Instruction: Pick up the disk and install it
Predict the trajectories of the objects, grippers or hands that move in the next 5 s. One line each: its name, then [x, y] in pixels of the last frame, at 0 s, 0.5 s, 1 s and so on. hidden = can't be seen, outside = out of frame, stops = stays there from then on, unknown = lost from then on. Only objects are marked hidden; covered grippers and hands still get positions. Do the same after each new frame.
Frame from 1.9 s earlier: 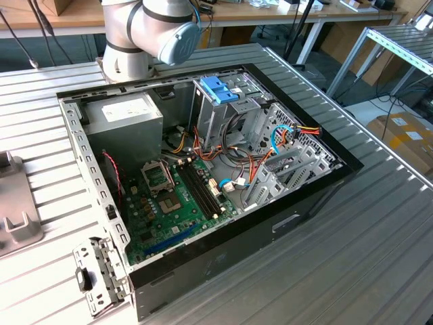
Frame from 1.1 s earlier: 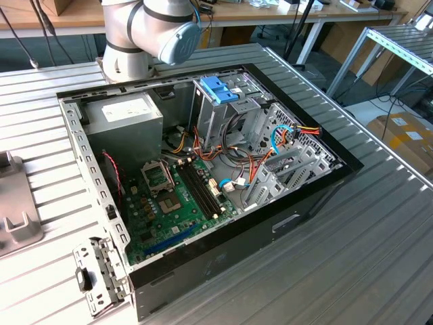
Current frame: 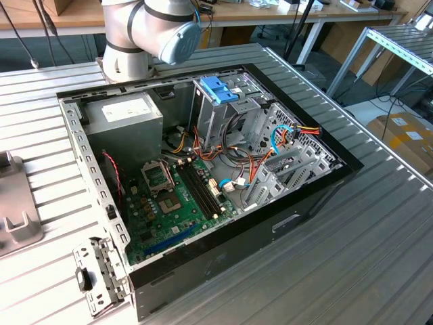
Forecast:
hard disk in blue caddy: hidden hidden hidden [2, 78] [8, 62] [15, 43] [18, 43] stops

